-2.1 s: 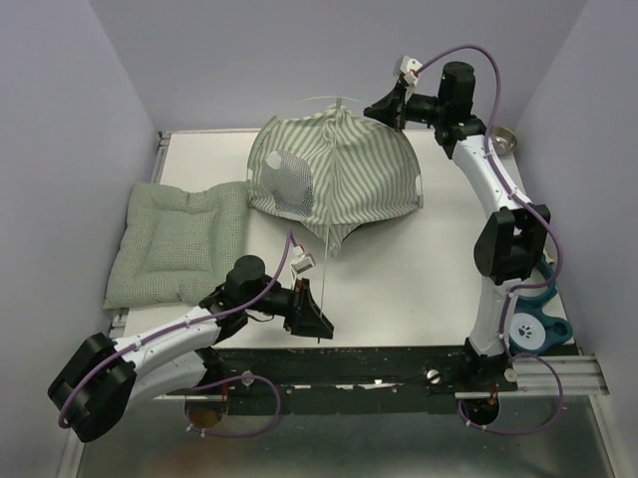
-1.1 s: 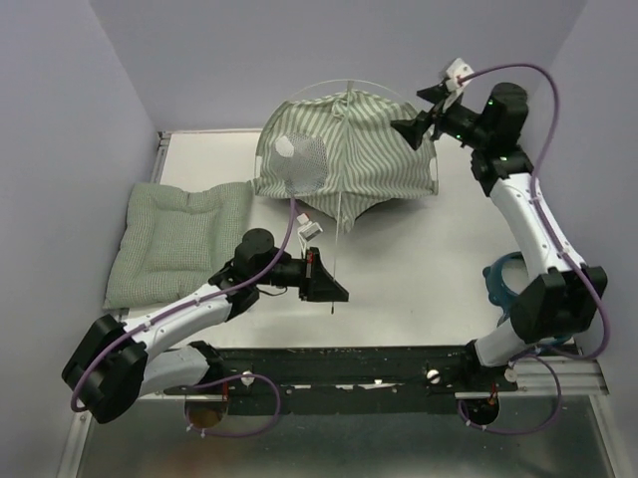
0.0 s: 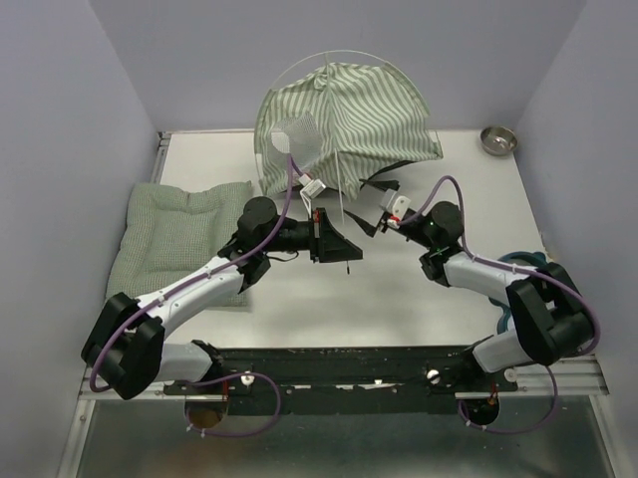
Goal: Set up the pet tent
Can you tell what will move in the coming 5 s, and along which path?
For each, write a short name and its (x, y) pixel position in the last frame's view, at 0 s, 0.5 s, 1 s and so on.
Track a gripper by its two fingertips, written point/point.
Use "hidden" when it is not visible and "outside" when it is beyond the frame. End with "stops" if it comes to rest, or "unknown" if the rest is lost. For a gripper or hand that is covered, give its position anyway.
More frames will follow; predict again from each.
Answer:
green striped pet tent: (345, 127) (344, 125) (344, 123) (347, 123) (349, 126) (350, 129) (351, 133) (352, 135) stops
robot's left gripper: (363, 254)/(363, 254) (365, 250)/(365, 250) (365, 246)/(365, 246) (369, 213)/(369, 213) (367, 195)/(367, 195) (368, 193)/(368, 193) (368, 193)/(368, 193) (365, 194)/(365, 194) (361, 197)/(361, 197) (359, 200)/(359, 200) (355, 205)/(355, 205)
robot's right gripper: (345, 207)/(360, 179) (348, 186)/(356, 174) (351, 184)/(351, 184) (355, 204)/(355, 204) (358, 221)/(358, 221) (357, 224)/(357, 224) (356, 229)/(356, 229) (356, 229)/(356, 229) (355, 230)/(355, 230) stops

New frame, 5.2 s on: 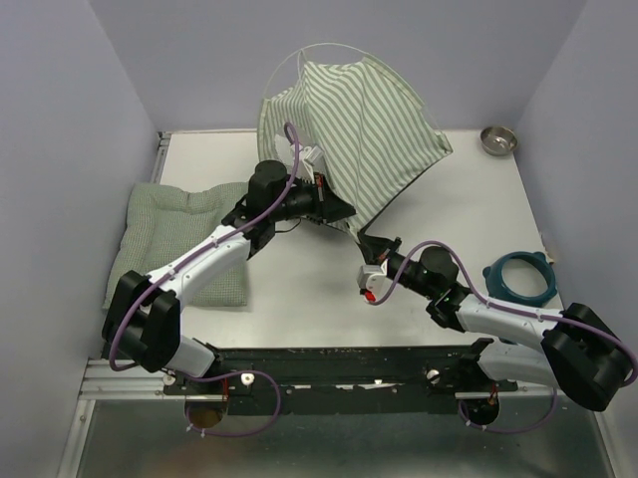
green striped pet tent: (354, 140) (364, 143) (367, 148) (368, 154) (369, 163) stops
robot's left gripper: (354, 208)/(354, 208) (357, 213)/(357, 213) (360, 215)/(360, 215) (341, 198)/(357, 204) (325, 209)/(336, 214) (342, 224)/(350, 229) (346, 230)/(350, 233) (351, 227)/(351, 227) (353, 226)/(353, 226) (354, 227)/(354, 227) (357, 229)/(357, 229)
robot's right gripper: (354, 236)/(354, 236) (352, 238)/(352, 238) (352, 242)/(352, 242) (353, 247)/(353, 247) (351, 259)/(351, 259) (352, 263)/(352, 263) (352, 263)/(352, 263) (352, 274)/(357, 261) (351, 273)/(356, 262) (355, 260)/(360, 253) (354, 259)/(355, 258)

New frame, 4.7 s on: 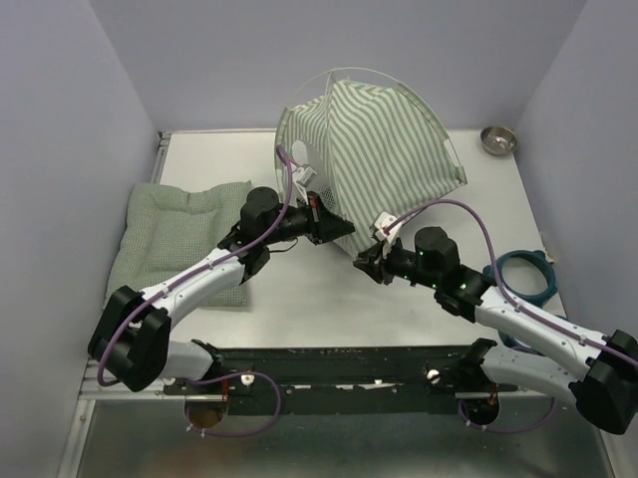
green striped pet tent: (368, 163) (368, 163) (369, 167) (369, 176) (367, 180) (364, 182) (351, 212) (360, 200) (370, 187) (371, 174) (374, 160)
robot's left gripper: (355, 228)/(355, 228) (359, 229)/(359, 229) (364, 237)/(364, 237) (355, 239)/(371, 251) (289, 187)/(312, 205) (225, 182)/(258, 191) (222, 180)/(252, 183) (231, 178)/(257, 177) (277, 213)/(297, 224) (306, 180)/(315, 184) (273, 147)/(294, 154)
robot's right gripper: (353, 262)/(358, 255) (356, 259)/(357, 258) (360, 251)/(361, 250) (370, 226)/(382, 215) (367, 146)/(399, 137) (367, 140)/(367, 140) (380, 153)/(380, 153) (377, 108)/(388, 72) (415, 199)/(431, 165) (400, 193)/(418, 171) (410, 157)/(436, 136)

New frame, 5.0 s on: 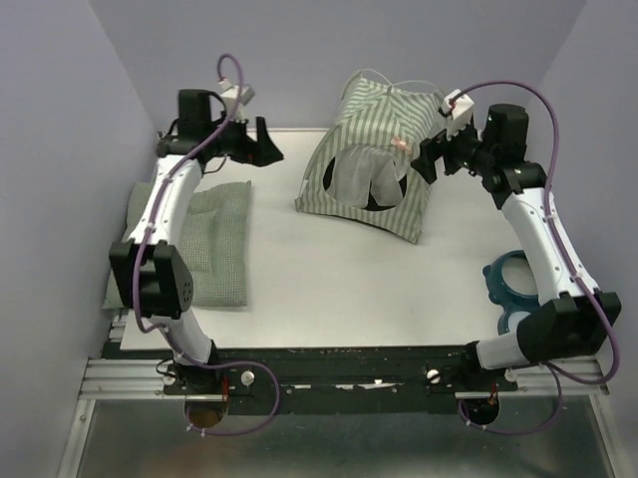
green checked cushion: (181, 245) (184, 245) (229, 253) (262, 263) (278, 278) (289, 294) (298, 298) (302, 286) (301, 278) stops
robot's left gripper: (261, 149)/(283, 156) (210, 256)/(237, 255) (249, 283)/(249, 283) (269, 310)/(269, 310) (276, 291)/(278, 306) (230, 247)/(250, 258) (280, 271)/(282, 272) (311, 279)/(313, 280) (296, 267)/(306, 271) (295, 271)/(303, 272) (297, 277)/(297, 277)
robot's right gripper: (412, 162)/(439, 141) (398, 217)/(419, 188) (388, 251)/(394, 213) (334, 305)/(323, 267) (313, 282)/(313, 282) (345, 310)/(345, 310) (348, 309)/(348, 309) (319, 278)/(319, 278) (314, 270)/(314, 270) (303, 263)/(303, 263) (303, 260)/(306, 249)

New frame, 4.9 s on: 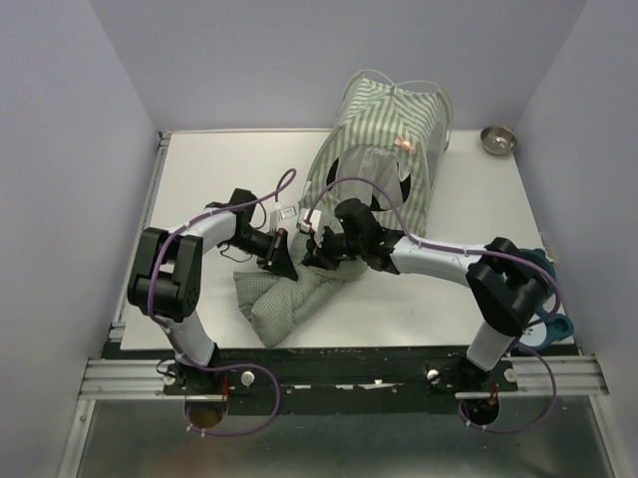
green striped pet tent: (377, 159) (377, 159) (377, 159) (377, 159) (377, 159) (377, 159) (377, 159) (380, 159) (380, 159) (382, 159) (391, 152)
green checked cushion: (300, 277) (292, 273) (291, 273) (290, 272) (289, 271) (283, 269) (294, 261) (320, 213) (330, 212) (343, 203) (355, 193)
robot's left gripper: (299, 277)/(299, 277) (287, 270)/(287, 270) (287, 268)/(287, 268) (287, 265)/(287, 265) (287, 264)/(287, 264) (281, 263)/(281, 263) (291, 269)/(291, 269) (309, 209)/(309, 209) (327, 205)/(327, 205) (347, 190)/(347, 190) (369, 167)/(369, 167)
robot's right gripper: (303, 261)/(304, 259) (352, 218)/(365, 185) (366, 202)/(397, 190) (357, 201)/(386, 193) (351, 180)/(358, 179) (358, 165)/(358, 165) (353, 169)/(353, 169) (361, 158)/(361, 158) (365, 161)/(365, 161) (371, 171)/(371, 171) (379, 165)/(405, 153)

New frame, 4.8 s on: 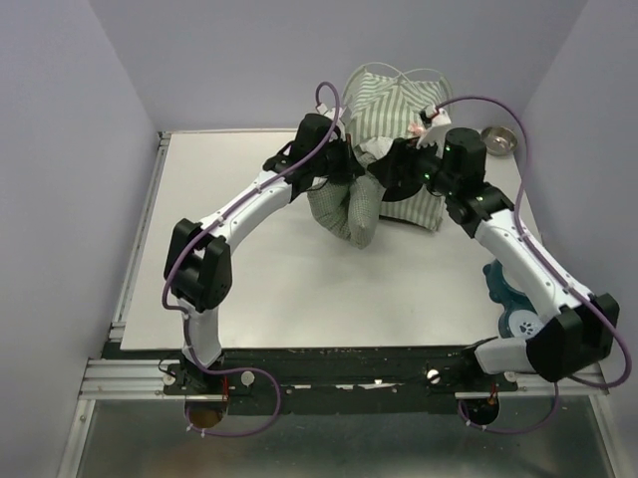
green striped pet tent: (391, 151) (392, 152) (387, 154) (387, 166) (394, 177) (404, 182) (404, 186) (391, 185) (375, 184) (366, 171) (365, 163)
green checked cushion: (355, 193) (356, 192) (347, 193) (354, 191) (367, 191) (374, 194) (374, 195) (362, 200) (347, 205) (350, 196) (358, 190)
robot's left gripper: (363, 171)/(363, 171) (363, 172)/(363, 172) (352, 178)/(352, 178) (368, 161)/(368, 161) (383, 162)/(383, 162) (391, 158)/(391, 158) (350, 150)/(370, 168) (313, 191)/(331, 210) (291, 214)/(313, 227) (299, 223)/(317, 233) (336, 184)/(347, 189)
robot's right gripper: (368, 166)/(392, 161) (415, 157)/(445, 147) (420, 166)/(420, 166) (402, 184)/(402, 184) (392, 199)/(392, 199) (387, 208)/(387, 208) (393, 210)/(393, 210) (388, 212)/(388, 212) (378, 219)/(381, 212) (380, 173)/(388, 165) (385, 163)/(385, 163)

